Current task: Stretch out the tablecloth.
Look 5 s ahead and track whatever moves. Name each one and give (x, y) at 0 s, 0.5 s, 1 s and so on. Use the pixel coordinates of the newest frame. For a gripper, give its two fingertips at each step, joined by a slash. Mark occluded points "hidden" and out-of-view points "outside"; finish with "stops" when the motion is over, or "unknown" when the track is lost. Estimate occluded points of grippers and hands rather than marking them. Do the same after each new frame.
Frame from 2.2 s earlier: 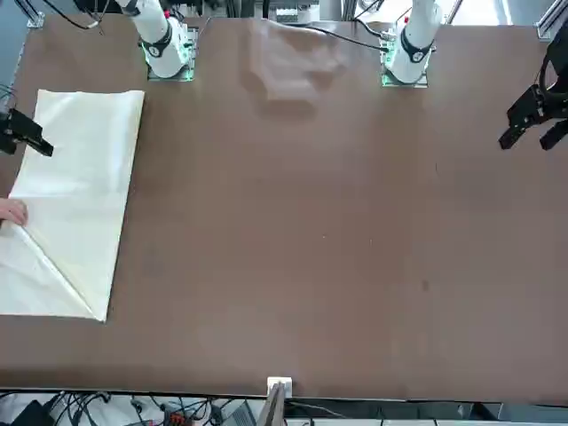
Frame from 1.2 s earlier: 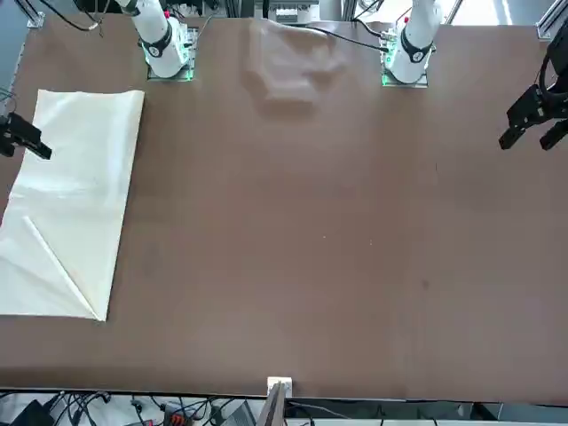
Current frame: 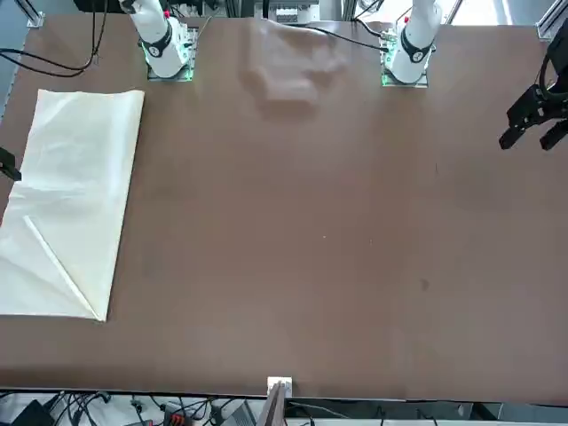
left gripper: (20, 177)/(17, 180) (18, 185)/(5, 191) (26, 195)/(4, 208) (35, 203)/(11, 222) (38, 209)/(15, 230) (41, 216)/(19, 237) (40, 221)/(23, 240) (38, 227)/(26, 239) (37, 232)/(29, 239) (44, 236)/(39, 240) (57, 236)/(53, 239)

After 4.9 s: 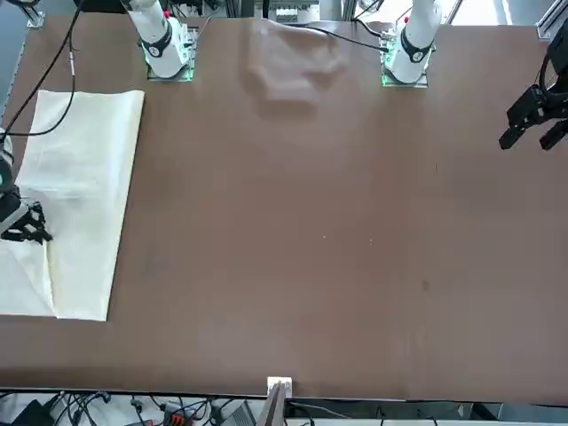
cream tablecloth: (67, 208) (67, 208) (68, 208) (70, 209) (72, 210) (78, 211) (84, 212) (93, 211) (98, 211) (104, 211) (108, 211)
left gripper: (51, 238)/(47, 241) (74, 231)/(71, 234) (99, 232)/(96, 236) (119, 244)/(117, 247) (132, 258)/(130, 261) (145, 274)/(143, 277) (157, 290)/(155, 293) (167, 299)/(165, 302) (176, 302)/(174, 305) (187, 304)/(185, 308) (197, 306)/(195, 309)

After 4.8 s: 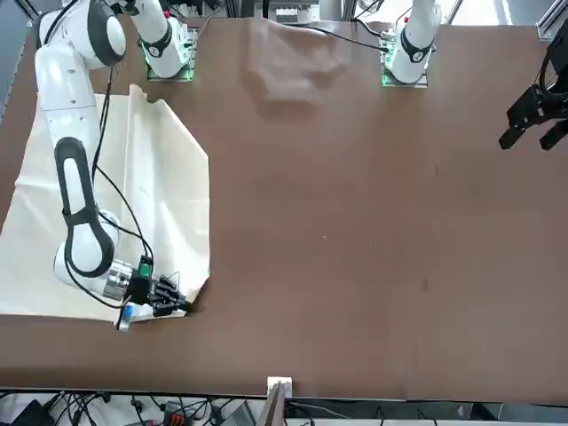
left gripper: (193, 305)/(191, 309) (202, 306)/(200, 309) (211, 306)/(209, 310) (215, 308)/(213, 311) (217, 309)/(215, 314) (216, 308)/(214, 318) (213, 301)/(211, 322) (209, 300)/(207, 323) (203, 269)/(202, 279) (199, 229)/(198, 234) (197, 189)/(196, 193)

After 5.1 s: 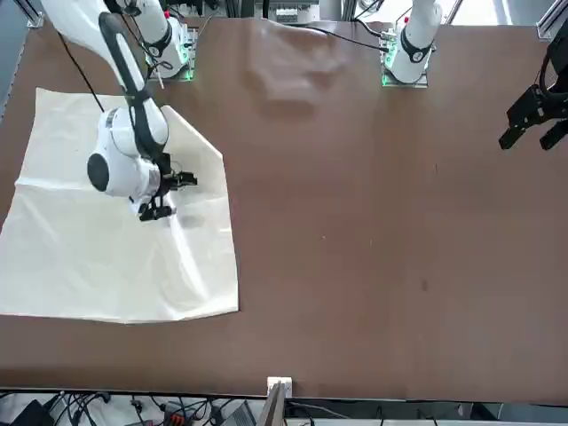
cream tablecloth: (116, 216) (116, 216) (116, 216) (116, 216) (116, 216) (116, 216) (115, 216) (113, 218) (107, 222) (102, 225) (96, 231)
left gripper: (197, 179)/(195, 184) (197, 150)/(196, 154) (203, 139)/(196, 144) (208, 127)/(195, 134) (210, 126)/(195, 134) (208, 131)/(195, 138) (205, 136)/(197, 140) (196, 144)/(193, 146) (174, 161)/(171, 163) (146, 179)/(143, 182) (125, 201)/(122, 203)

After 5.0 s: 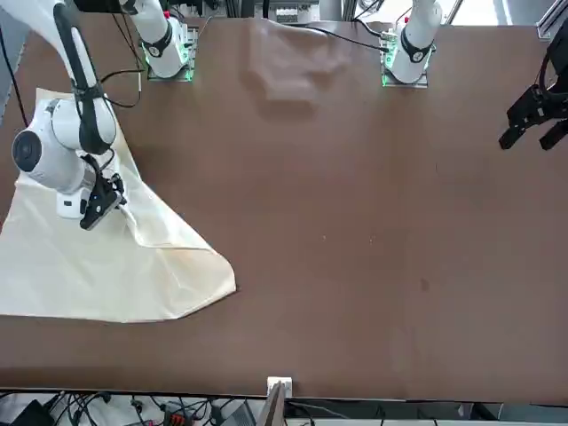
left gripper: (125, 201)/(122, 203) (123, 217)/(121, 219) (119, 218)/(116, 224) (123, 221)/(121, 226) (128, 224)/(126, 229) (132, 226)/(130, 232) (133, 226)/(131, 231) (133, 226)/(131, 231) (130, 226)/(128, 230) (126, 226)/(124, 230) (123, 225)/(121, 229)

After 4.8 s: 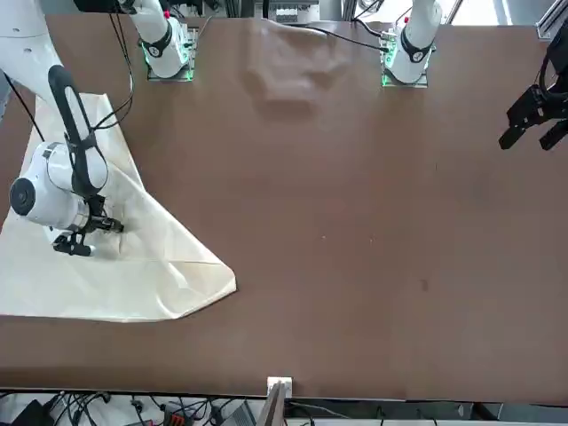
cream tablecloth: (95, 232) (95, 232) (95, 232) (96, 232) (98, 231) (104, 228) (109, 225) (112, 221) (114, 219) (116, 217) (118, 216)
left gripper: (123, 226)/(122, 230) (122, 224)/(121, 227) (121, 222)/(120, 225) (124, 216)/(123, 219) (144, 201)/(143, 203) (163, 193)/(162, 197) (181, 187)/(180, 190) (193, 179)/(193, 182) (201, 170)/(201, 173) (208, 159)/(208, 162) (215, 148)/(215, 152)

